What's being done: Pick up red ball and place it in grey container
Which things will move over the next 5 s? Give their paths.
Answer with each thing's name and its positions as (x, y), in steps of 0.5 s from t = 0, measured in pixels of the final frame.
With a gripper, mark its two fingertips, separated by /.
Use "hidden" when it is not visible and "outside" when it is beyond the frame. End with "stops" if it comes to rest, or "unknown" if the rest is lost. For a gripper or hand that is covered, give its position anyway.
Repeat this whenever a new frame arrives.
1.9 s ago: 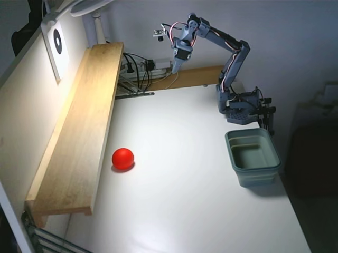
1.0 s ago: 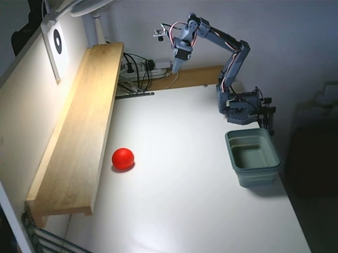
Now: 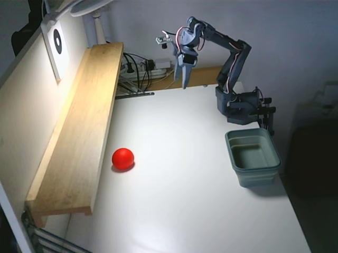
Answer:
gripper: (175, 81)/(182, 91) (177, 83)/(185, 93) (182, 95)/(190, 106) (184, 107)/(191, 118) (180, 110)/(188, 121) (174, 109)/(182, 120) (171, 108)/(179, 119) (171, 110)/(181, 120) (164, 107)/(175, 116) (164, 107)/(175, 117) (166, 115)/(177, 126)

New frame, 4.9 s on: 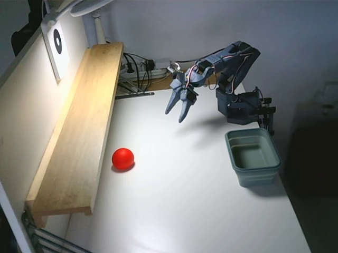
gripper: (166, 113)/(176, 123) (168, 123)/(178, 134) (166, 131)/(176, 142) (157, 139)/(166, 150) (149, 143)/(158, 154) (140, 148)/(149, 159) (131, 152)/(140, 164) (130, 153)/(138, 165) (125, 157)/(134, 169) (116, 161)/(125, 174) (113, 161)/(122, 174)

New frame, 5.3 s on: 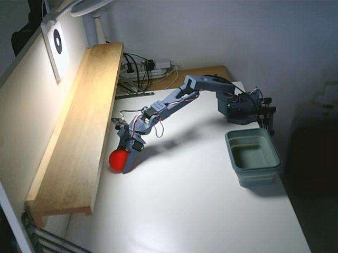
red ball: (120, 160) (119, 159) (119, 159) (126, 156) (132, 153) (140, 150) (144, 146) (144, 142) (142, 139) (145, 133) (153, 126)
gripper: (113, 162)/(120, 173) (113, 163)/(119, 172) (113, 163)/(119, 172) (116, 162)/(122, 171) (124, 159)/(130, 167) (133, 155)/(140, 163) (138, 153)/(145, 161) (137, 147)/(143, 154) (135, 143)/(142, 151) (138, 138)/(144, 145) (141, 134)/(147, 142)

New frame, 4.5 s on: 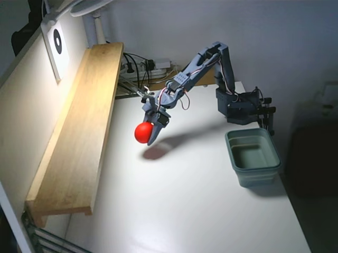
red ball: (145, 133) (153, 126) (161, 118) (162, 110) (160, 101) (184, 109) (218, 115) (240, 115) (243, 121) (254, 148) (252, 152)
gripper: (138, 138)/(144, 145) (141, 134)/(147, 142) (154, 123)/(161, 130) (154, 116)/(162, 123) (152, 105)/(159, 111) (173, 118)/(187, 123) (215, 127)/(235, 128) (232, 128)/(252, 128) (232, 127)/(261, 126) stops

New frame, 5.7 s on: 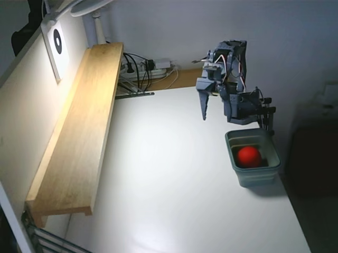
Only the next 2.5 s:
gripper: (205, 121)/(227, 124) (179, 111)/(191, 115) (168, 95)/(172, 98) (168, 82)/(169, 83) (172, 74)/(172, 75) (173, 74)/(173, 74)

